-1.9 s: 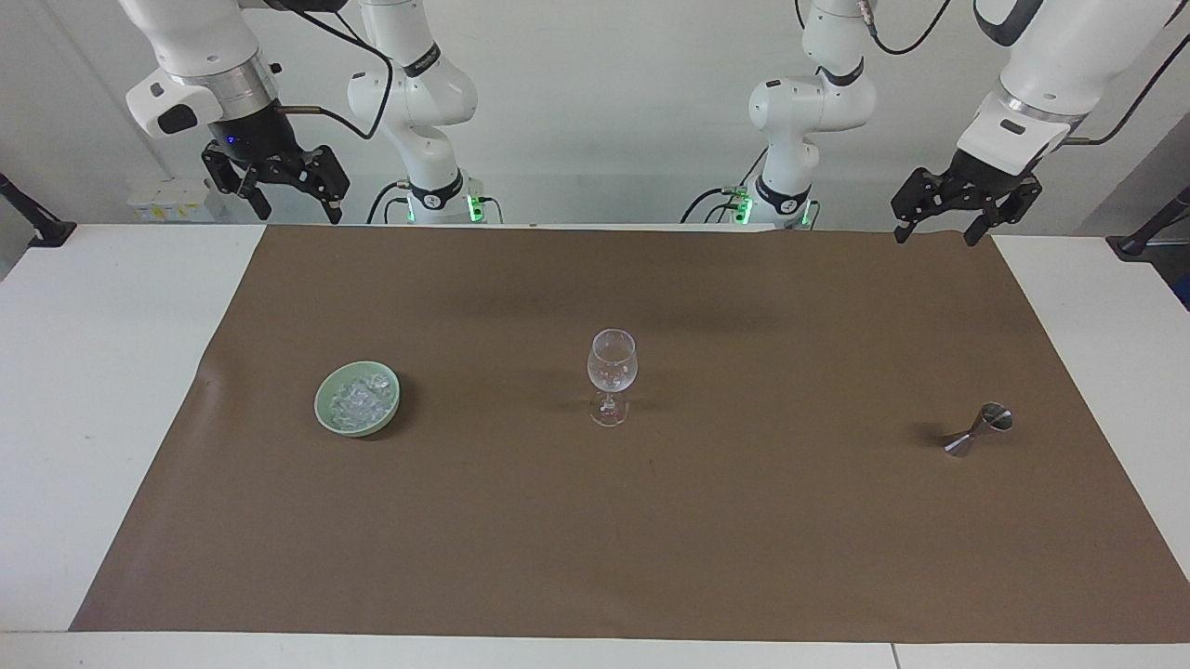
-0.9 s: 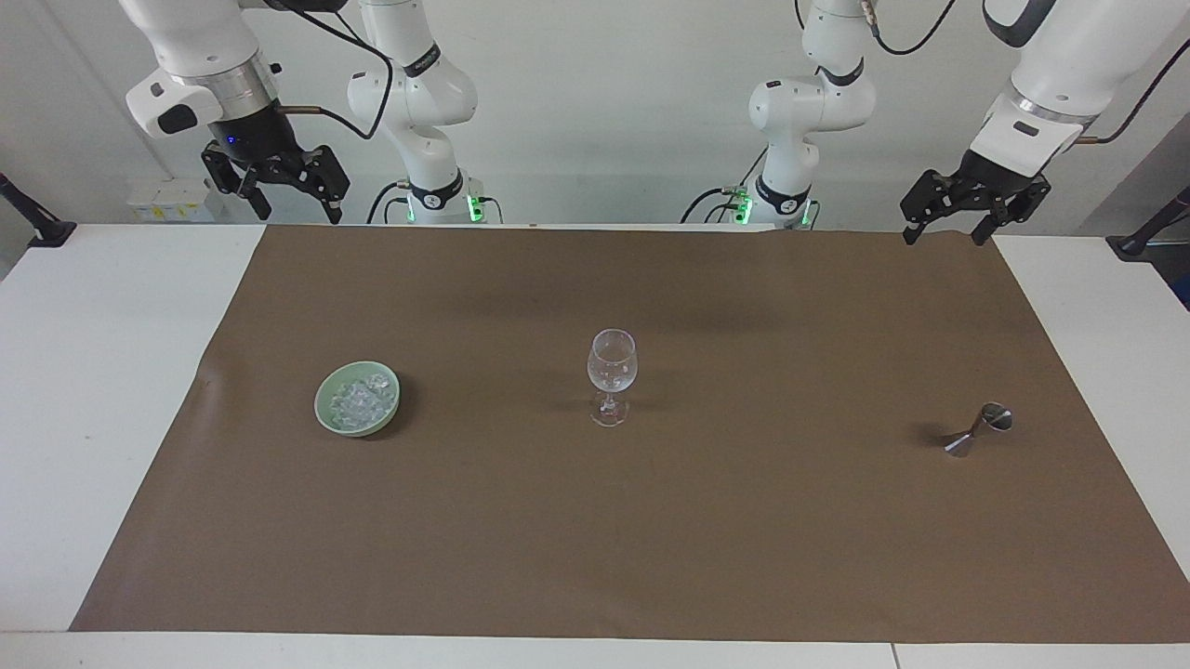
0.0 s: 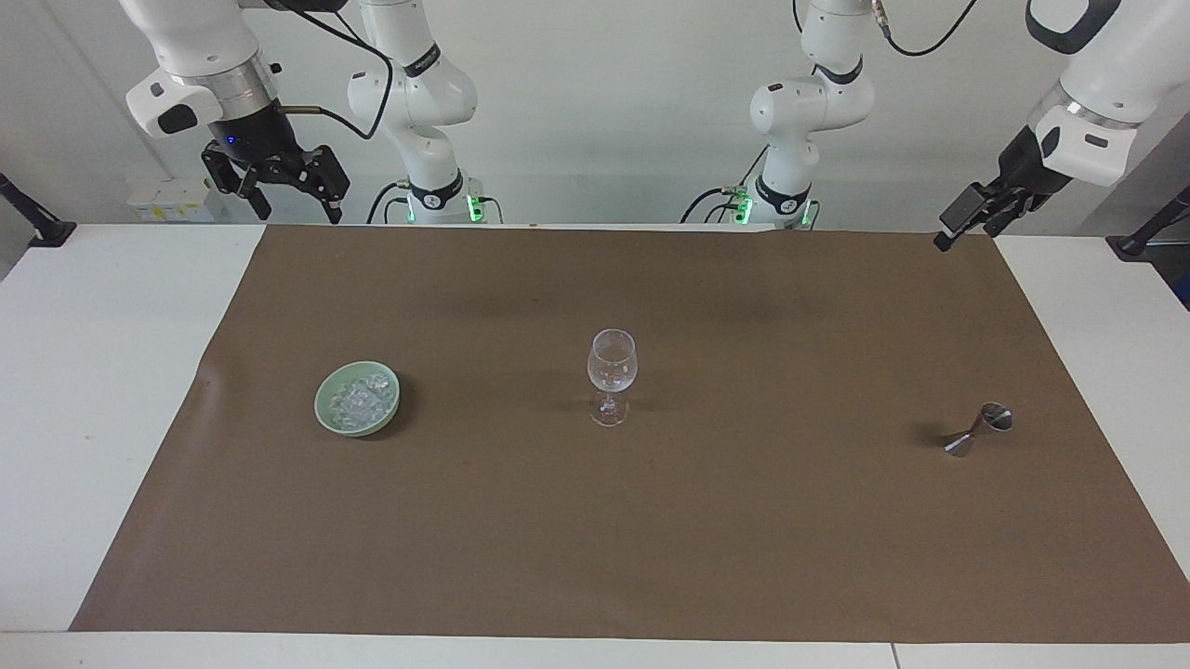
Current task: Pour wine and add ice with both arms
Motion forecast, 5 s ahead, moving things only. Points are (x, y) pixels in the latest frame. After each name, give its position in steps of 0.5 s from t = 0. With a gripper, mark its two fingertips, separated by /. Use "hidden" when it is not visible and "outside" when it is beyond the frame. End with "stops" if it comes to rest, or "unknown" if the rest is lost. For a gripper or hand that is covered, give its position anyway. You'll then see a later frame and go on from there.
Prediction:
robot's left gripper: (961, 243)/(998, 228) (1000, 256)/(1001, 229) (1031, 273)/(1000, 240) (1036, 287)/(995, 252) (1051, 293)/(1001, 261) (1061, 308)/(1004, 276) (1061, 331)/(1001, 301) (1046, 351)/(989, 323) (1039, 362)/(984, 333) (1038, 372)/(983, 344) (1032, 382)/(978, 355)

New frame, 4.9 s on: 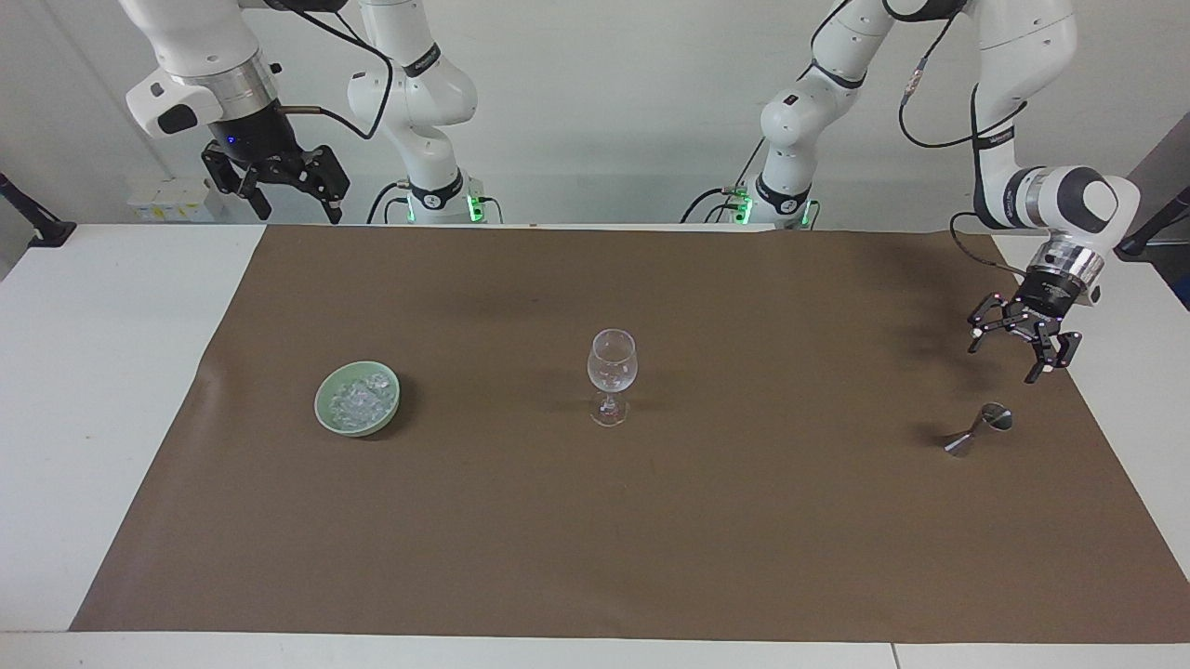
robot's left gripper: (1032, 381)/(978, 354) (1026, 393)/(973, 367) (1015, 405)/(962, 379) (999, 414)/(947, 390) (992, 420)/(941, 397) (993, 424)/(942, 401) (994, 426)/(943, 404) (996, 427)/(944, 405) (997, 431)/(946, 412) (997, 436)/(949, 418) (997, 438)/(951, 421)

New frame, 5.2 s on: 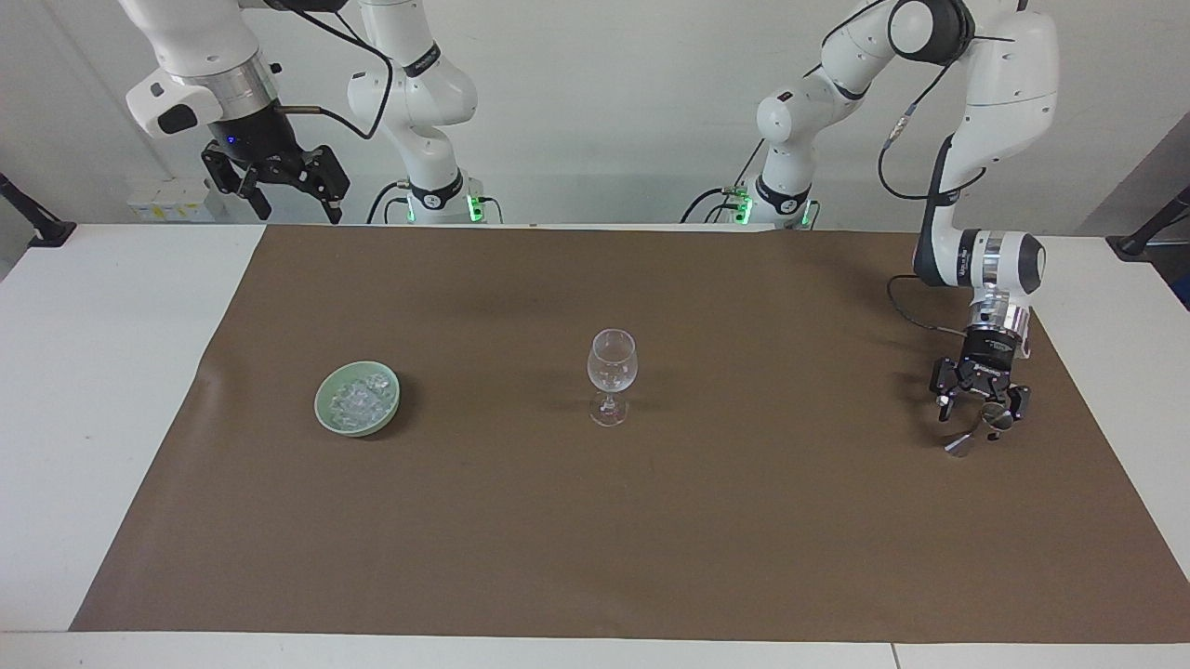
robot's left gripper: (997, 439)/(952, 422) (999, 440)/(956, 425) (996, 443)/(954, 428) (998, 444)/(959, 430) (996, 444)/(962, 432) (994, 444)/(963, 433) (992, 444)/(964, 435) stops

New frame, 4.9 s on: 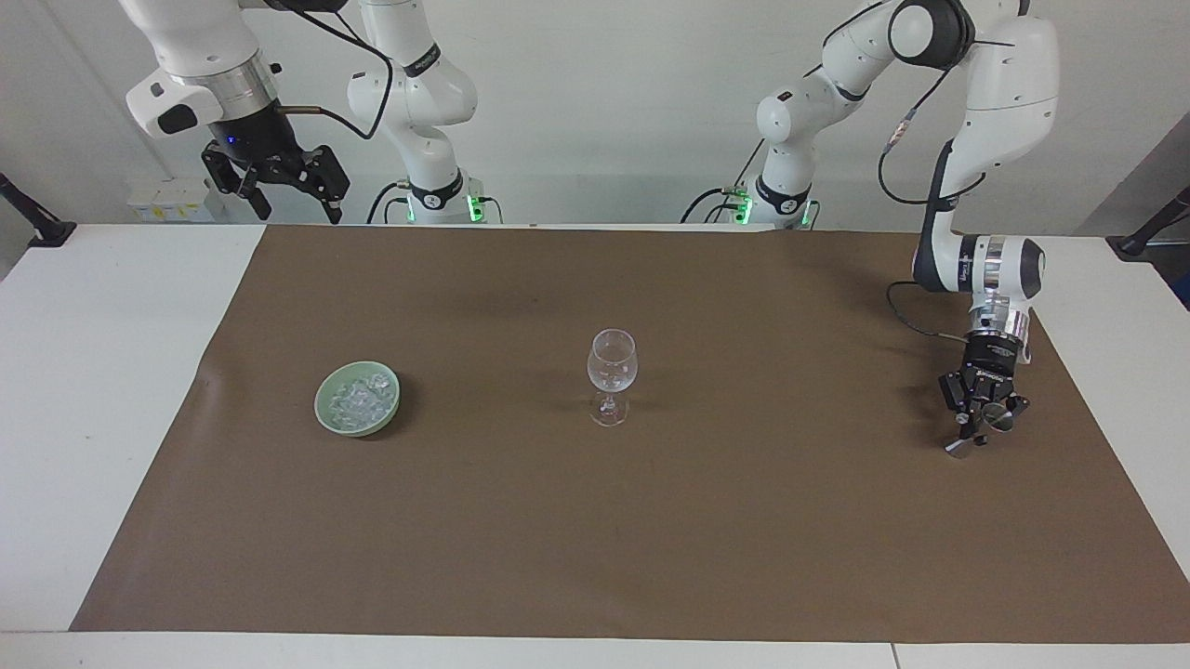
metal jigger: (980, 431) (978, 433) (961, 435) (916, 430) (838, 418) (764, 405) (729, 393) (703, 383) (676, 370) stops
robot's left gripper: (985, 444)/(972, 439) (986, 445)/(972, 440) (969, 450)/(955, 444) (925, 450)/(910, 444) (837, 438)/(823, 432) (769, 426)/(756, 419) (728, 411)/(716, 404) (697, 397)/(686, 390) (683, 388)/(673, 382) stops

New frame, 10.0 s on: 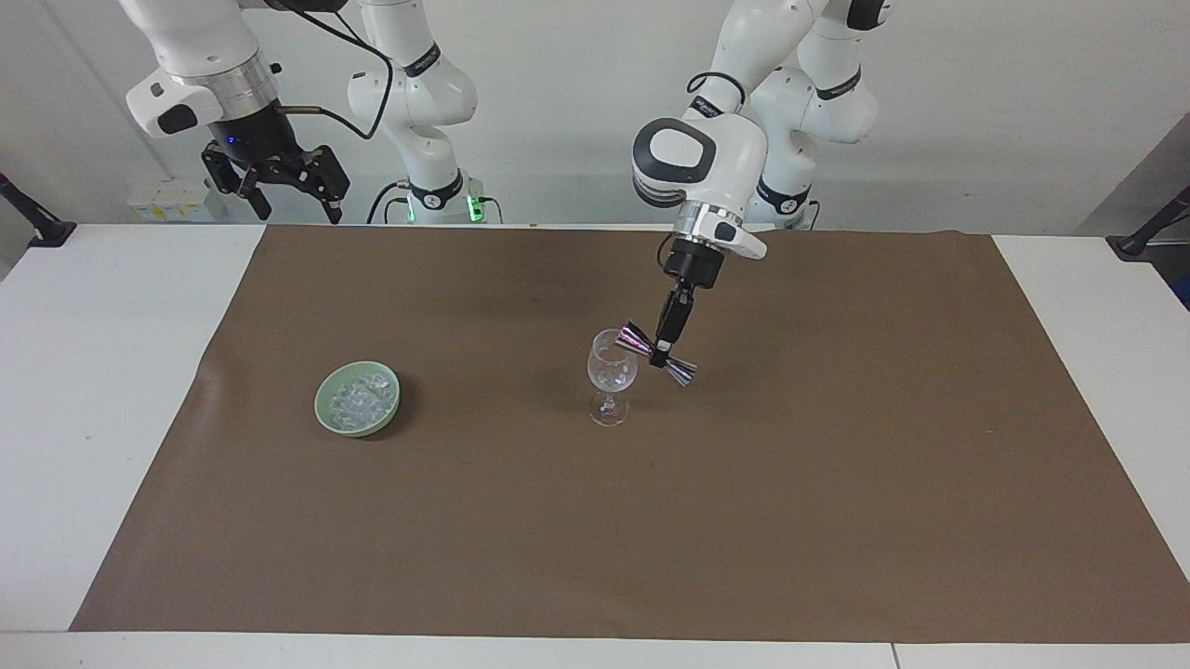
metal jigger: (656, 355) (655, 353) (653, 353) (651, 352) (651, 351) (650, 349) (649, 345) (649, 341) (652, 340) (689, 339) (795, 346)
robot's left gripper: (658, 367)/(657, 366) (657, 367)/(656, 366) (656, 367)/(657, 366) (653, 366)/(654, 366) (653, 365)/(655, 366) (652, 364)/(655, 365) (653, 359)/(657, 360) (652, 354)/(656, 356) (652, 352)/(656, 355) (708, 356)/(708, 357) (822, 362)/(813, 363)
robot's right gripper: (268, 214)/(334, 218) (268, 214)/(334, 218) (268, 214)/(334, 218) (268, 214)/(334, 218) (268, 214)/(334, 218) (268, 214)/(334, 218) (268, 214)/(334, 218) (269, 220)/(334, 225) (274, 234)/(339, 238) (269, 240)/(335, 244) (282, 289)/(350, 282)

